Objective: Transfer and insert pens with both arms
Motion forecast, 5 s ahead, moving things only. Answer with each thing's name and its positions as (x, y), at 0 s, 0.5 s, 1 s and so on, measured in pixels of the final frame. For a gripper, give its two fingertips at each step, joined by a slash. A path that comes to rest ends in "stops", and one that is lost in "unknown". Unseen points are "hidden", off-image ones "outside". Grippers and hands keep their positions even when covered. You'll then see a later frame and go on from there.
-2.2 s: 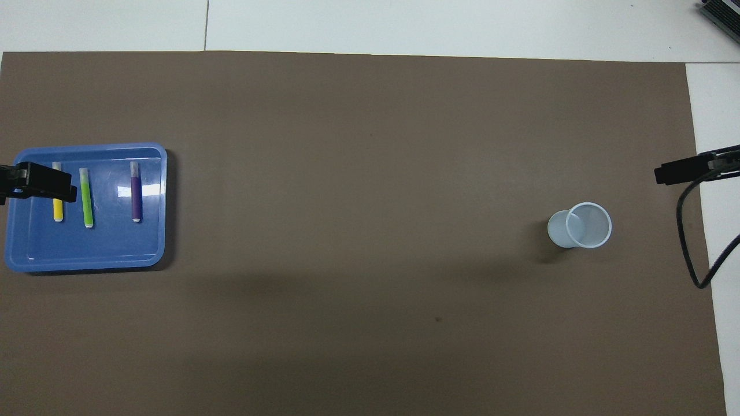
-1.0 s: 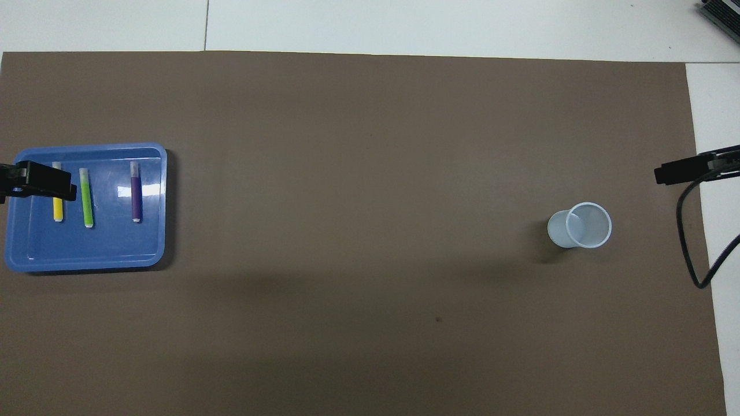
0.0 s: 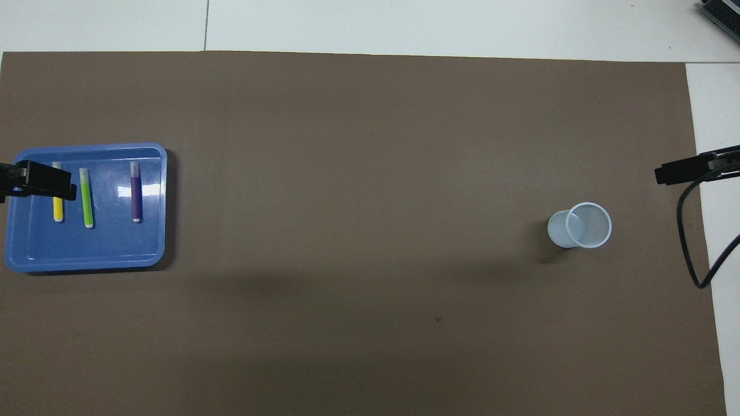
robot's left gripper: (68, 192)/(1, 195) (67, 192)/outside (67, 191)/outside (66, 191)/outside (65, 191)/outside (63, 190)/outside (62, 189)/outside (63, 189)/outside (59, 188)/outside (55, 190)/outside (53, 190)/outside

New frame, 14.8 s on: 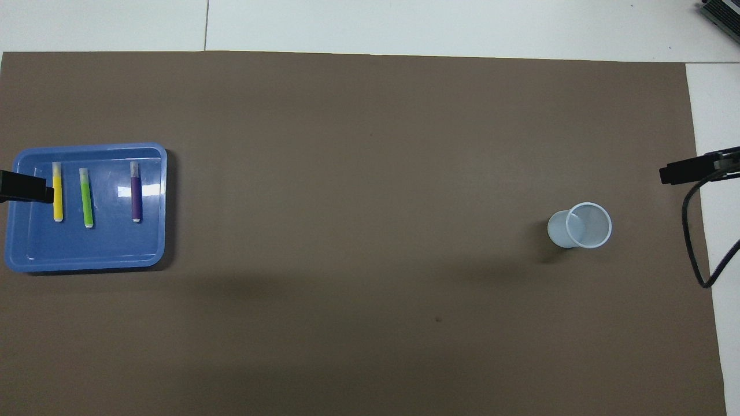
purple pen: (135, 192) (135, 192) (135, 192) (135, 192) (135, 192) (135, 192) (135, 192) (134, 192) (128, 190) (114, 180) (155, 191)
robot's left gripper: (45, 194)/outside (70, 184)/(9, 186) (109, 165)/(57, 167) (121, 168)/(75, 171) (140, 172)/(98, 175) (146, 180)/(106, 183) (144, 187)/(119, 189) (137, 187)/(124, 188) (134, 187)/(127, 187) (116, 176)/(108, 177) (115, 183)/(107, 187)
robot's right gripper: (725, 168)/(664, 178) (725, 168)/(664, 178) (725, 168)/(664, 178) (725, 168)/(664, 178) (724, 168)/(663, 178) (726, 167)/(663, 178) (729, 167)/(667, 179) (725, 167)/(662, 179) (712, 166)/(650, 180) (685, 168)/(626, 183) (650, 173)/(594, 186)

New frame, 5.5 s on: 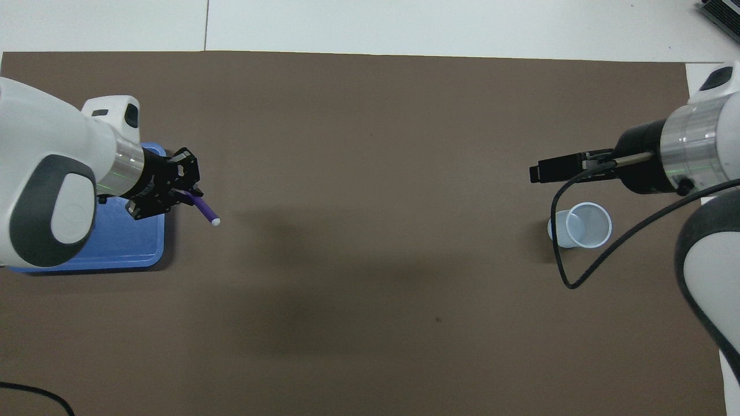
purple pen: (195, 202) (288, 201) (369, 196) (399, 190) (398, 186) (397, 185) (398, 185) (400, 186) (417, 188) (461, 191) (520, 198)
robot's left gripper: (197, 191)/(190, 198) (288, 195)/(284, 204) (363, 186)/(361, 196) (387, 181)/(387, 191) (386, 178)/(386, 189) (385, 177)/(385, 187) (385, 177)/(385, 187) (386, 174)/(386, 188) (382, 157)/(382, 212) (307, 155)/(290, 206) (187, 155)/(152, 193)
robot's right gripper: (583, 174)/(532, 178) (522, 180)/(475, 177) (470, 183)/(426, 178) (440, 188)/(399, 183) (430, 191)/(397, 187) (420, 189)/(407, 187) (418, 188)/(408, 187) (416, 190)/(407, 189) (418, 193)/(409, 192) (477, 191)/(468, 192) (539, 199)/(529, 200)

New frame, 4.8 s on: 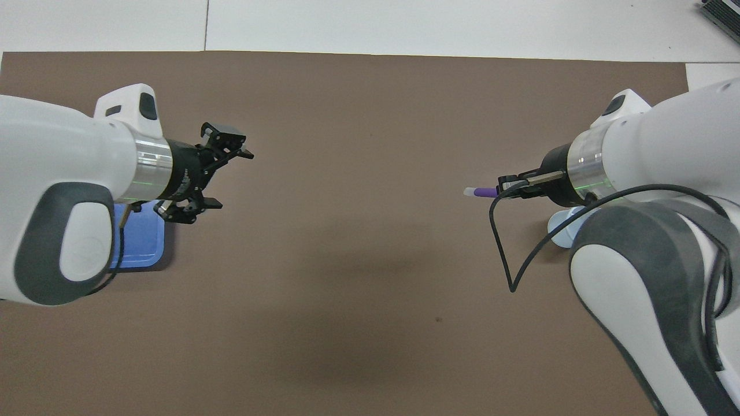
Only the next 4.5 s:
purple pen: (496, 193) (545, 196) (584, 197) (597, 208) (597, 218) (599, 221) (589, 222) (581, 227) stops
robot's left gripper: (240, 154)/(212, 199) (131, 161)/(86, 188) (83, 179)/(31, 189) (73, 182)/(24, 190) (88, 176)/(43, 183) (95, 177)/(56, 184) (99, 191)/(65, 196) (92, 192)/(75, 194) (87, 192)/(79, 193) (92, 183)/(84, 185)
robot's right gripper: (512, 195)/(502, 196) (562, 198)/(552, 200) (605, 195)/(594, 198) (622, 208)/(612, 211) (617, 222)/(607, 225) (622, 223)/(613, 226) (610, 225)/(601, 228) (619, 223)/(588, 233) (623, 221)/(585, 234) (635, 219)/(588, 234)

